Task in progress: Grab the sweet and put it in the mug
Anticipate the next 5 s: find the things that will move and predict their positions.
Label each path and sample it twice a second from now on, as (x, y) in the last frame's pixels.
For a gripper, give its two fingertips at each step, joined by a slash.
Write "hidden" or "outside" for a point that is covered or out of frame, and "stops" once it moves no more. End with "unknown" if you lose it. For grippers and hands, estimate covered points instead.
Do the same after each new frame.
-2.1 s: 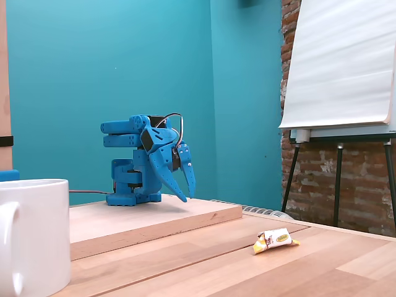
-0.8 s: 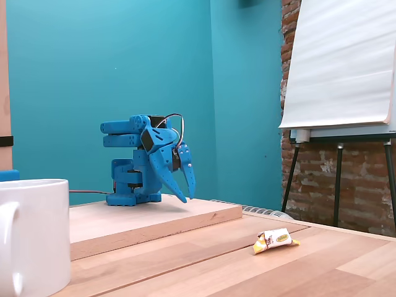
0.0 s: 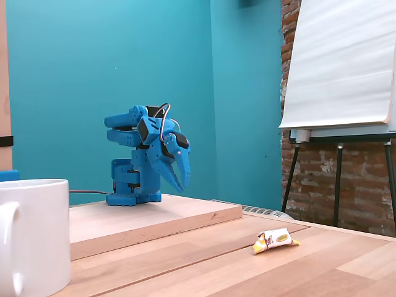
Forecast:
blue robot gripper: (182, 191)/(186, 187) (192, 192)/(207, 183) (202, 193)/(228, 178) (211, 192)/(245, 169) (220, 193)/(259, 160) (237, 209)/(281, 184) (245, 210)/(289, 188) (248, 225)/(294, 207) (250, 238)/(296, 223) (251, 241)/(290, 231) (252, 240)/(277, 235)

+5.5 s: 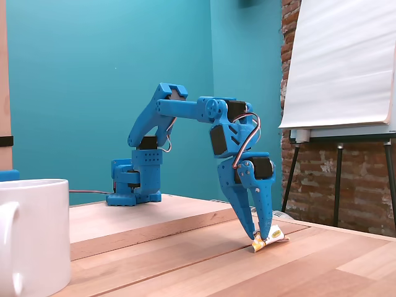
white and yellow wrapped sweet: (269, 238) (266, 161) (166, 104) (52, 123) (15, 136) (29, 165) (26, 174) hidden hidden hidden hidden
blue robot gripper: (254, 239)/(264, 239) (249, 163)/(258, 158) (149, 100)/(152, 97) (43, 114)/(41, 114) (7, 125)/(6, 125) (21, 152)/(18, 154) (23, 155)/(24, 160) (23, 155)/(22, 164) (103, 166)/(106, 168) (171, 190)/(176, 187) (181, 204)/(187, 200)

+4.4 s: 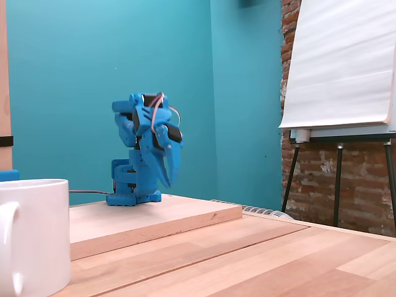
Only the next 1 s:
blue robot gripper: (168, 187)/(173, 183) (181, 204)/(187, 200) (181, 204)/(187, 200)

